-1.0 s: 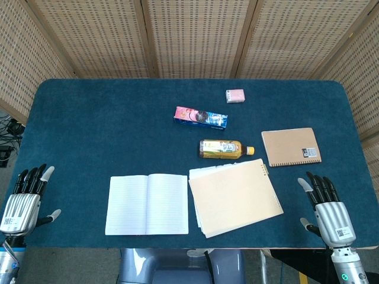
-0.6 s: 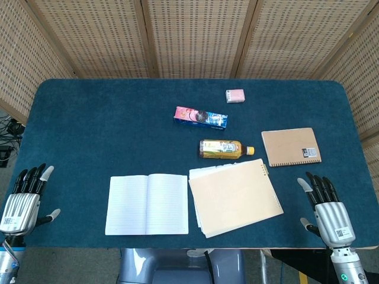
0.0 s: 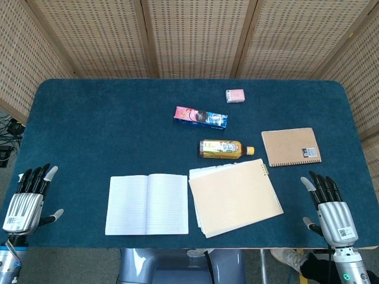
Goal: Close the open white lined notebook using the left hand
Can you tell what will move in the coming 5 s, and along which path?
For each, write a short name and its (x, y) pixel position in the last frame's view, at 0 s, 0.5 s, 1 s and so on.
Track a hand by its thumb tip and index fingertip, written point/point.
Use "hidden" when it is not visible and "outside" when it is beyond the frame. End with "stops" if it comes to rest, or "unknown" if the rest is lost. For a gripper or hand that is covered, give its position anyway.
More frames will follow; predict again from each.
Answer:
white lined notebook: (147, 205) (147, 205) (147, 205) (147, 205) (147, 205) (147, 205) (147, 205) (148, 204) (148, 198) (154, 196) (163, 198)
left robot hand: (63, 210)/(57, 167) (83, 221)/(85, 179) (98, 235)/(108, 196) (110, 237)/(123, 202) (119, 237)/(133, 205) (122, 237)/(137, 205) (123, 234)/(136, 203) (122, 232)/(135, 201) (121, 224)/(135, 195) (125, 214)/(139, 186) (136, 204)/(149, 179)
right robot hand: (304, 218)/(301, 177) (305, 217)/(304, 177) (305, 217)/(304, 176) (306, 217)/(305, 175) (307, 217)/(307, 175) stops

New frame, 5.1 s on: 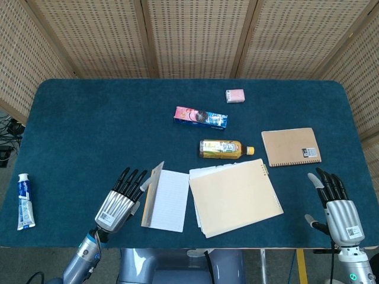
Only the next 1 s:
left robot hand: (139, 202)/(152, 178) (130, 202)/(143, 177) (89, 213)/(95, 178)

